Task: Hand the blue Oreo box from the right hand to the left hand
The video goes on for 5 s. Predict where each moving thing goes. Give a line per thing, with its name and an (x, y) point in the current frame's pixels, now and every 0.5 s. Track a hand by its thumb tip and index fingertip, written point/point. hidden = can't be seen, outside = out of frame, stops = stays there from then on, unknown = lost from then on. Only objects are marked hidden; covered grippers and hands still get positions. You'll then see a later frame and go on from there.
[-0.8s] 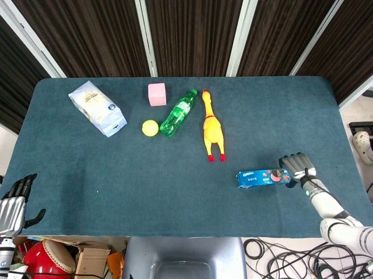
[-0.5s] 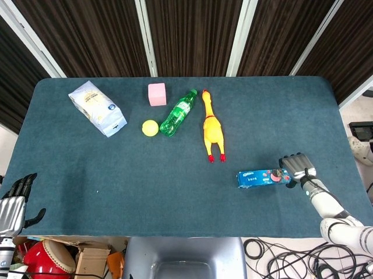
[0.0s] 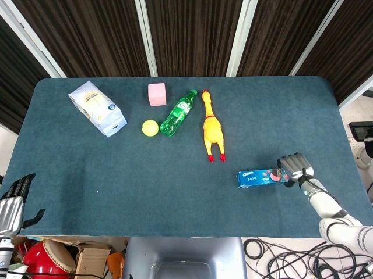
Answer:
blue Oreo box: (264, 178) (259, 176) (247, 176) (208, 177) (174, 188) (165, 187) (158, 188) (152, 190) (149, 191) (146, 187) (135, 181)
left robot hand: (44, 210)/(35, 174) (47, 211)/(39, 175) (56, 212)/(52, 176) (87, 206)/(91, 170) (109, 203)/(116, 169) (121, 211)/(130, 176) (130, 212)/(139, 176) (137, 210)/(144, 177) (138, 205)/(140, 188) (134, 203)/(136, 187) (124, 198)/(125, 182)
right robot hand: (284, 185)/(279, 167) (280, 183)/(275, 165) (268, 182)/(261, 164) (230, 181)/(222, 164) (198, 189)/(189, 173) (188, 189)/(180, 173) (180, 190)/(172, 174) (174, 192)/(166, 176) (172, 192)/(164, 176) (169, 186)/(156, 167) (180, 183)/(164, 153)

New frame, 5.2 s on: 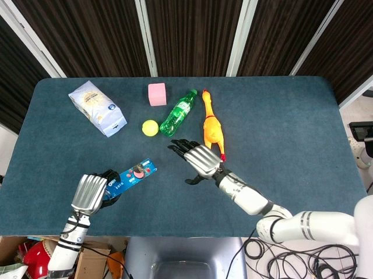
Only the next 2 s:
blue Oreo box: (130, 178) (111, 169) (102, 177) (102, 174) (102, 173)
left robot hand: (119, 195)/(120, 180) (99, 185)/(97, 171) (88, 192)/(88, 179) (78, 192)/(78, 166) (56, 202)/(53, 169)
right robot hand: (185, 181)/(168, 147) (236, 191)/(217, 159) (273, 204)/(257, 171) (276, 206)/(260, 173) (293, 205)/(289, 169)

